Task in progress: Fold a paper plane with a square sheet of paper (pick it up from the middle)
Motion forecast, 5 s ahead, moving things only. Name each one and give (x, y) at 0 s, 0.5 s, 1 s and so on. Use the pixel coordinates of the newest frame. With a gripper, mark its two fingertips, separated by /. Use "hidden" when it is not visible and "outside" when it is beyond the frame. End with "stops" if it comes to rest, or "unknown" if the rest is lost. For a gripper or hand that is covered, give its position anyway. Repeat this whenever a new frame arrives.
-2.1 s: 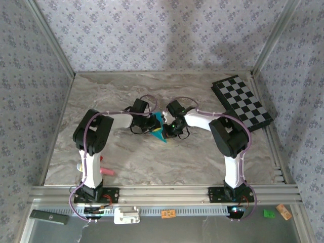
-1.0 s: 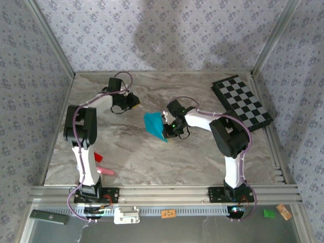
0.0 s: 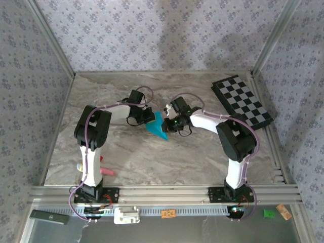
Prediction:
teal folded paper: (155, 124) (155, 124) (155, 124) (155, 124) (154, 124) (154, 124) (154, 124) (152, 111) (147, 105) (146, 104) (145, 103)
robot's left gripper: (154, 120)/(154, 120) (154, 120)/(154, 120) (153, 121)/(153, 121) (153, 121)/(153, 121) (142, 108)/(148, 104) (121, 119)/(129, 109) (124, 118)/(132, 107) (138, 113)/(145, 105) (145, 105)/(148, 101) (147, 103)/(149, 101) (148, 103)/(148, 102)
robot's right gripper: (163, 130)/(163, 130) (159, 126)/(159, 126) (160, 131)/(160, 131) (169, 144)/(169, 144) (162, 121)/(166, 122) (157, 118)/(161, 118) (157, 119)/(157, 119) (155, 103)/(155, 103) (151, 99)/(151, 99) stops

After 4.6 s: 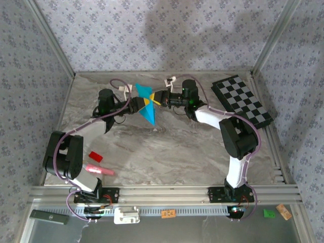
teal folded paper: (146, 103) (145, 103) (142, 103) (134, 110) (132, 115) (135, 117) (138, 119) (141, 120) (141, 120) (144, 122) (153, 124)
robot's left gripper: (147, 103)/(149, 102) (147, 103)/(148, 102) (143, 104)/(143, 104) (138, 107)/(139, 107) (134, 117)/(135, 117) (136, 118)/(139, 120) (143, 122)/(148, 123) (155, 125)/(160, 124) (135, 121)/(139, 119) (135, 124)/(137, 124) (149, 129)/(150, 129)
robot's right gripper: (150, 97)/(150, 97) (151, 99)/(152, 100) (164, 97)/(167, 100) (177, 101)/(185, 103) (183, 103)/(192, 106) (185, 105)/(193, 107) (184, 106)/(192, 109) (184, 106)/(192, 109) (180, 107)/(188, 110) (176, 106)/(184, 109) (162, 111)/(168, 113)

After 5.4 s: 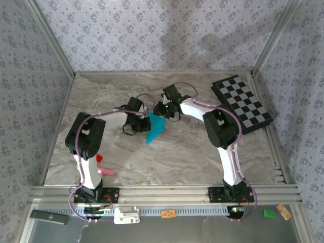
teal folded paper: (155, 126) (161, 129) (165, 130) (164, 129) (164, 128) stops
robot's left gripper: (150, 129)/(150, 129) (149, 127)/(152, 126) (158, 132)/(160, 131) (158, 134)/(158, 134) (156, 134)/(156, 134) stops
robot's right gripper: (155, 113)/(159, 115) (163, 118)/(167, 119) (169, 120)/(173, 122) (168, 118)/(174, 121) (173, 124)/(180, 129) (166, 128)/(171, 132) (165, 129)/(169, 132) (167, 128)/(172, 132) (168, 130)/(173, 134) (167, 130)/(170, 133) (168, 130)/(168, 131)

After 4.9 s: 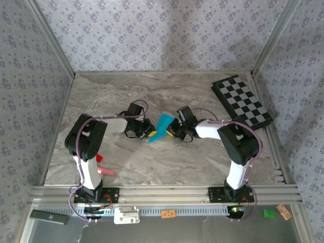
teal folded paper: (164, 127) (166, 124) (168, 123) (168, 123) (169, 123) (170, 124) (171, 126) (171, 127) (172, 128) (174, 127) (176, 127)
robot's left gripper: (154, 133)/(155, 132) (149, 128)/(155, 125) (152, 127)/(162, 131) (159, 128)/(166, 136) (162, 130)/(166, 135) (163, 132)/(165, 134) (164, 133)/(165, 134) (163, 135)/(164, 135) stops
robot's right gripper: (168, 130)/(168, 131) (170, 127)/(170, 127) (172, 124)/(172, 124) (172, 124)/(172, 124) (172, 124)/(173, 124) (171, 124)/(174, 128) (171, 126)/(175, 130) (172, 125)/(176, 130) (170, 128)/(175, 133) (173, 122)/(179, 130) (180, 115)/(187, 123)

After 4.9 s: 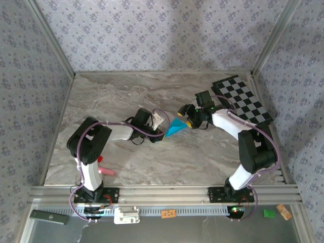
teal folded paper: (176, 127) (175, 127) (171, 126) (168, 126) stops
robot's right gripper: (180, 114)/(187, 122) (182, 116)/(189, 124) (180, 117)/(187, 122) (168, 124)/(172, 127) (163, 123)/(167, 126) (163, 123)/(166, 125) (163, 123)/(166, 125) (164, 126)/(167, 128) stops

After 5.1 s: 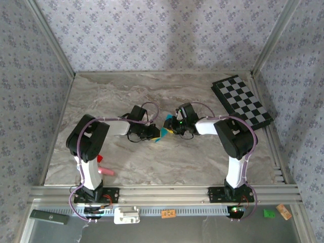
robot's left gripper: (160, 137)/(161, 137) (159, 139)/(159, 138) (157, 141)/(158, 140) (156, 142)/(157, 142) (153, 140)/(155, 139) (160, 135)/(161, 135) (161, 138)/(161, 138) (160, 140)/(160, 140) (160, 137)/(160, 137) (162, 135)/(162, 135) (161, 137)/(161, 137)

